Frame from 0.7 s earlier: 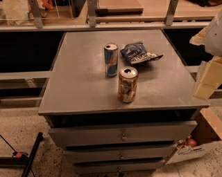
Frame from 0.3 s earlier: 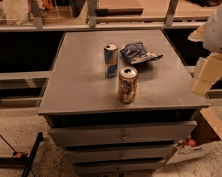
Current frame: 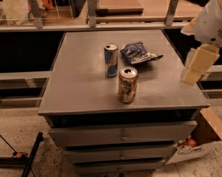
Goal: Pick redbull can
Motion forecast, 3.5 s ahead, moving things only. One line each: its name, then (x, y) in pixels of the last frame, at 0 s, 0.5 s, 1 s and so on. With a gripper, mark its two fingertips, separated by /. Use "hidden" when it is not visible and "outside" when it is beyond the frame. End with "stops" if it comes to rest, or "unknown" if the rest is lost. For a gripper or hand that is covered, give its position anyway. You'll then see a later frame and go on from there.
Red Bull can: (111, 60) (111, 60) (111, 60) (111, 60) (111, 60) (111, 60) (110, 57) (109, 55)
robot gripper: (185, 86)/(182, 31) (158, 77)/(158, 29) (139, 70)/(140, 27) (123, 64)/(125, 25) (114, 62)/(117, 27) (111, 59)/(113, 37) (109, 56)/(110, 40) (107, 53)/(109, 41)

